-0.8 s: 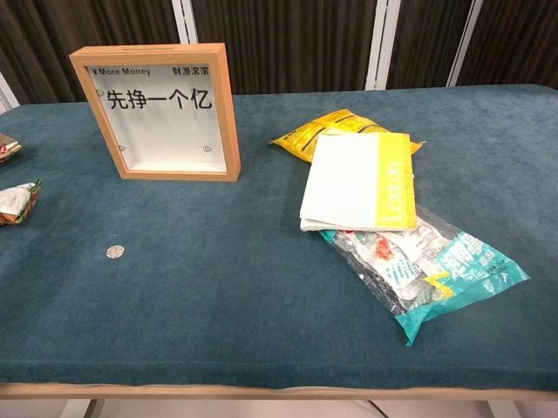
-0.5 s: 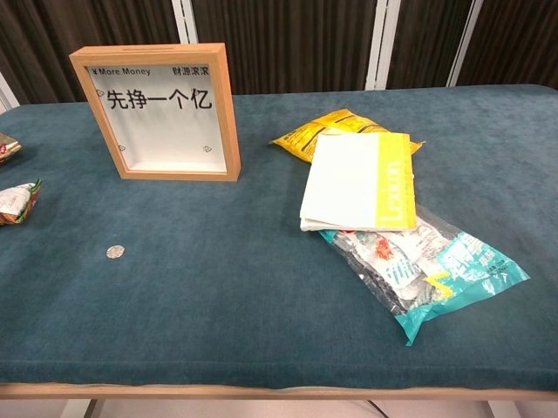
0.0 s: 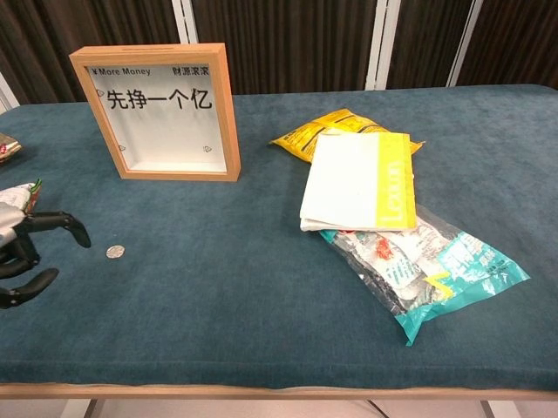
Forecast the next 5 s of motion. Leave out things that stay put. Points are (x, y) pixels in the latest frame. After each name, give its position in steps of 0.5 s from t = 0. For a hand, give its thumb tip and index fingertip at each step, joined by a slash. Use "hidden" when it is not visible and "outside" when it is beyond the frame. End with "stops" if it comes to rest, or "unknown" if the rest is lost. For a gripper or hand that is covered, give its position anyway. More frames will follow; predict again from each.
silver coin: (115, 252) (115, 252) (115, 252) (115, 252) (115, 252) (115, 252) (114, 248) (109, 251) (106, 251) (104, 188) (104, 101)
left robot hand: (57, 271)/(88, 246) (101, 259)/(118, 235) (104, 263)/(118, 241) (104, 266)/(115, 247) (103, 265)/(113, 248) (104, 263)/(113, 248) (106, 261)/(117, 246) (108, 258)/(113, 249) (106, 256)/(109, 250) (106, 193)/(108, 185) (109, 105)/(110, 96)

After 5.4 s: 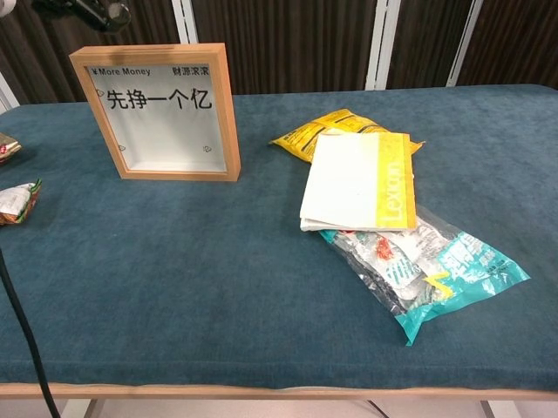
silver coin: (119, 13) (138, 23) (141, 34) (142, 37) (142, 39) (142, 40) (144, 38) (145, 39) (149, 46) (189, 129) (208, 165)
left robot hand: (124, 20)/(123, 8) (140, 29)/(142, 17) (141, 41)/(145, 28) (140, 46)/(146, 32) (140, 48)/(147, 34) (139, 49)/(147, 35) (140, 49)/(148, 34) (140, 50)/(149, 35) (140, 50)/(150, 36) (136, 33)/(147, 26) (129, 8)/(142, 0)

